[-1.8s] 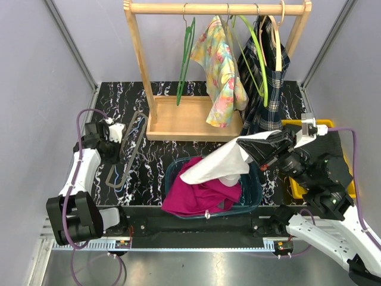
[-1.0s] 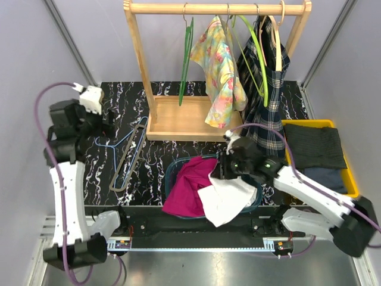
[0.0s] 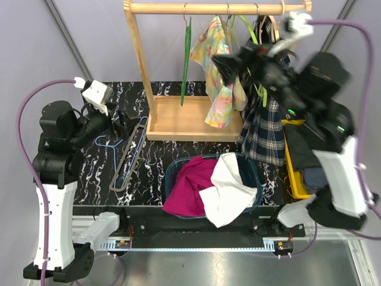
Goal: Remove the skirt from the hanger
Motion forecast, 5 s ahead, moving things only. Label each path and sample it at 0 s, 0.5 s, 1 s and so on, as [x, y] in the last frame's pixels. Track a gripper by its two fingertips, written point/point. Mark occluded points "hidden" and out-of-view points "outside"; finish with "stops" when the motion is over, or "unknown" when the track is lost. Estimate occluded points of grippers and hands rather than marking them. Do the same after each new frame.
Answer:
floral skirt: [220, 71] [220, 71] [220, 71] [220, 71] [220, 71] [219, 65] [221, 71] [219, 72] [216, 73] [205, 76] [193, 79]
grey hanger: [230, 51] hidden [230, 51] [230, 51] [230, 51] [227, 48] [225, 48] [224, 48] [221, 47] [209, 49] [197, 50]
lime green hanger: [252, 57] [252, 57] [252, 57] [252, 57] [252, 57] [252, 57] [249, 57] [247, 57] stops
robot's left gripper: [117, 105]/[140, 117] [119, 114]/[141, 126] [146, 72]/[168, 90] [204, 43]/[229, 56] [221, 39]/[248, 50] [203, 40]/[229, 48] [203, 42]/[224, 50] [205, 48]/[223, 57] [213, 52]/[222, 57] [211, 44]/[220, 49] [195, 30]/[206, 34]
robot's right gripper: [213, 56]/[240, 48] [189, 54]/[215, 43] [225, 56]/[255, 48] [255, 99]/[274, 91] [239, 115]/[254, 107] [249, 117]/[263, 109] [249, 117]/[263, 110] [253, 117]/[266, 110] [252, 118]/[266, 112] stops

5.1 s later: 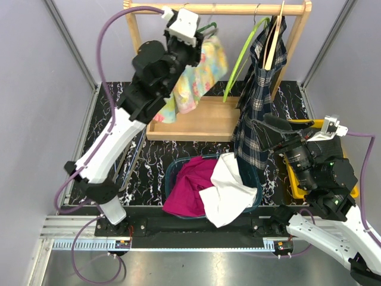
floral skirt: [192, 79] [192, 79] [210, 70] [213, 65] [213, 66] [213, 63] [185, 80] [183, 105] [178, 118] [177, 122] [180, 124]
grey hanger: [195, 51] [198, 47] [209, 45] [216, 42] [219, 41] [217, 33] [191, 43] [191, 67] [185, 80] [182, 83] [181, 85]
lime green hanger: [244, 55] [248, 57] [251, 57] [252, 57] [242, 54] [245, 55] [247, 56] [250, 57] [253, 57] [250, 57] [248, 56]
robot's left gripper: [192, 30]/[203, 35] [193, 39]/[203, 45] [202, 58]/[209, 63] [206, 57]/[206, 57] [208, 56]/[208, 56] [205, 44]/[205, 45] [179, 45]/[179, 45] [163, 74]/[163, 74] [140, 94]/[140, 95] [143, 94]/[143, 94] [144, 95]/[145, 95]
robot's right gripper: [252, 119]/[265, 114] [251, 122]/[264, 117] [256, 122]/[269, 118] [256, 123]/[270, 119] [258, 124]/[272, 120] [258, 124]/[272, 120] [258, 124]/[271, 121] [236, 124]/[249, 123] [238, 122]/[239, 123] [232, 112]/[231, 115] [226, 100]/[226, 100]

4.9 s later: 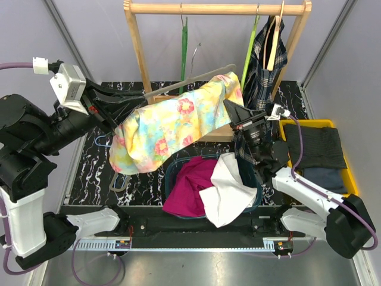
floral skirt: [176, 123] [217, 127] [314, 188] [290, 172] [226, 132] [235, 173] [228, 177] [225, 180] stops
grey hanger: [182, 84] [179, 97] [142, 107] [115, 126] [116, 153] [110, 155] stops
lime green hanger: [249, 57] [242, 53] [249, 55] [252, 54] [253, 56] [239, 55] [242, 56] [249, 57] stops
thin blue hanger: [123, 147] [123, 147] [123, 147] [123, 147] [123, 147] [116, 143] stops
robot's left gripper: [144, 95]/[144, 95] [152, 102]/[152, 102] [136, 120]/[136, 120] [83, 139]/[84, 139] [121, 160]/[121, 160] [117, 150]/[132, 161] [116, 133]/[138, 147] [112, 101]/[138, 117] [110, 92]/[137, 109] [106, 96]/[134, 113] [107, 102]/[134, 118]
robot's right gripper: [226, 100]/[226, 100] [263, 107]/[263, 106] outside [296, 99]/[296, 98] [251, 110]/[251, 110] [241, 129]/[241, 129] [218, 139]/[218, 139] [196, 188]/[210, 179] [249, 103]/[267, 92] [246, 32]/[278, 34] [273, 22]/[301, 30]

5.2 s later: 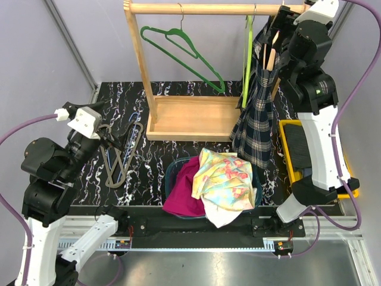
navy plaid skirt: [258, 97] [258, 97] [260, 97] [264, 97] [271, 100] [275, 120] [267, 145] [247, 160] [230, 156] [210, 189] [202, 213]
cream hanger: [273, 41] [273, 41] [274, 39] [276, 36] [279, 38] [277, 62] [262, 98] [236, 121] [220, 118] [190, 206] [181, 255]
dark green hanger: [184, 54] [186, 55] [184, 54] [184, 54] [185, 54] [185, 54] [187, 53] [188, 52] [185, 54] [189, 47] [184, 52]
lime green hanger: [247, 57] [243, 57] [243, 57] [242, 57] [242, 57] [240, 59] [237, 56] [239, 47] [238, 61] [242, 45] [248, 55]
robot's left gripper: [107, 102]/[134, 118] [109, 100]/[136, 117] [110, 96]/[137, 113] [110, 97]/[137, 113] [108, 97]/[135, 114] [114, 91]/[140, 110] [142, 68]/[158, 96] [138, 75]/[143, 115] [165, 90]/[162, 120] [172, 79]/[172, 105] [170, 173]/[168, 190]
robot's right gripper: [277, 24]/[303, 32] [265, 47]/[283, 52] [274, 49]/[277, 50] [277, 41]/[281, 42] [287, 34]/[291, 35] [289, 64]/[292, 63] [294, 118]/[296, 116] [279, 139]/[280, 136] [255, 115]/[255, 113] [252, 109]/[252, 109] [235, 131]/[236, 130]

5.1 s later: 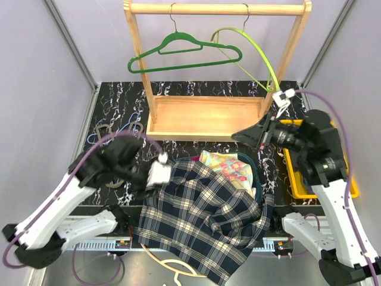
navy plaid skirt: [201, 216] [201, 216] [201, 216] [201, 216] [201, 216] [201, 216] [204, 204] [219, 149] [223, 152] [224, 155] [225, 156]
cream hanger: [180, 259] [180, 259] [180, 259] [180, 259] [180, 259] [180, 259] [180, 243] [185, 169] [189, 160] stops
dark green hanger: [184, 53] [185, 49] [183, 52] [179, 51] [173, 50] [178, 51] [178, 51] [177, 50] [177, 50] [175, 51] [173, 51]
lime green hanger: [249, 57] [247, 51] [241, 58] [235, 56] [231, 53] [237, 52] [237, 54] [239, 56] [243, 54] stops
robot's left gripper: [163, 178]/[160, 196] [154, 173]/[152, 191] [156, 158]/[157, 178] [154, 150]/[157, 170] [152, 148]/[156, 168] [153, 147]/[156, 167] [152, 146]/[156, 167] [157, 161]/[157, 183] [172, 184]/[165, 195] [191, 161]/[185, 171] [191, 154]/[187, 160]
robot's right gripper: [233, 136]/[235, 135] [213, 193]/[223, 180] [208, 203]/[223, 189] [215, 197]/[215, 197] [220, 174]/[241, 165] [204, 193]/[223, 184] [207, 181]/[207, 181] [231, 86]/[231, 86] [206, 103]/[206, 103] [206, 109]/[206, 109] [210, 109]/[210, 109]

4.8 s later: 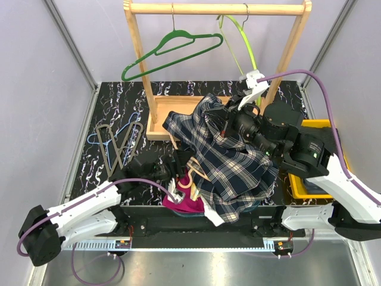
navy plaid skirt: [224, 156] [225, 157] [230, 161] [208, 172] [203, 194] [206, 192] [205, 195] [211, 177] [238, 115] [241, 103] [220, 149]
cream hanger: [190, 161] [191, 160] [186, 149] [170, 141] [161, 156] [153, 101] [105, 95] [75, 110] [102, 137] [106, 152] [94, 154]
robot's left gripper: [192, 154]/[187, 162] [189, 156]/[189, 156] [178, 154]/[178, 155] [158, 132]/[158, 133] [161, 143]/[161, 143] [144, 86]/[144, 87] [86, 73]/[87, 73] [67, 117]/[68, 117] [101, 157]/[102, 158] [107, 154]/[107, 154] [84, 135]/[97, 138]
robot's right gripper: [209, 110]/[209, 110] [211, 110]/[211, 110] [214, 112]/[216, 112] [216, 100]/[240, 94] [249, 104]/[268, 95] [223, 151]/[240, 139] [209, 173]/[227, 163] [211, 183]/[212, 183] [217, 123]/[217, 123] [261, 77]/[261, 77] [228, 111]/[228, 111]

